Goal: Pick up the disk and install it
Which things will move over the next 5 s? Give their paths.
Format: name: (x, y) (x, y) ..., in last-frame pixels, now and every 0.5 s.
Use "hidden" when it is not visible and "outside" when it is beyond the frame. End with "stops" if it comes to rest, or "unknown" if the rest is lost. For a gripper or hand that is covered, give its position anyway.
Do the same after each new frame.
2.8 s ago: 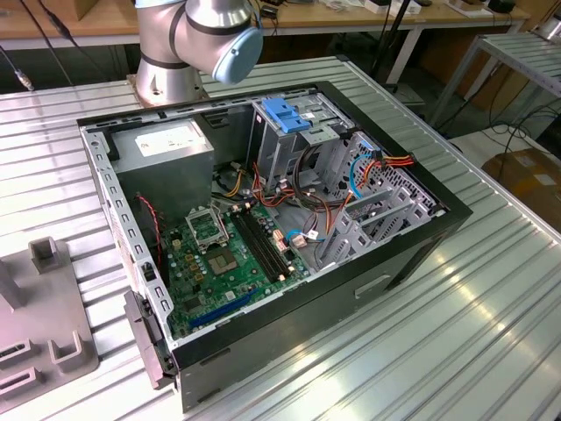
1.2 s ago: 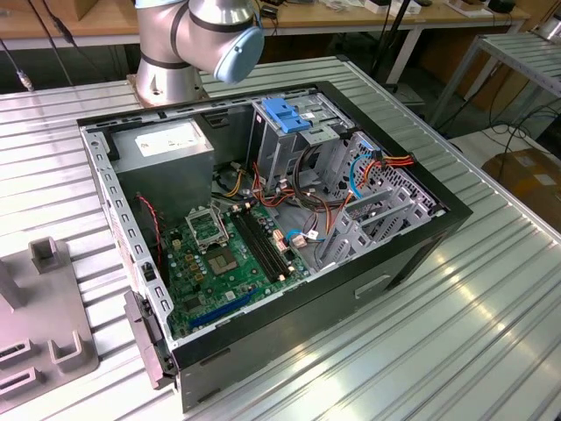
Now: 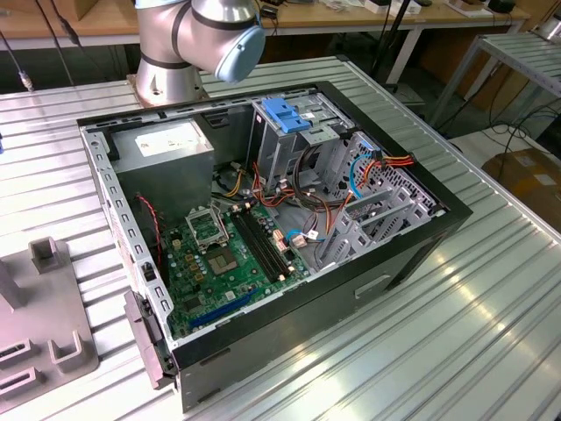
hard disk in blue caddy: (1, 144) (5, 130) (9, 118) (13, 104) (18, 95) (23, 89) (28, 83) (33, 77) (39, 75) (45, 74) (51, 72)

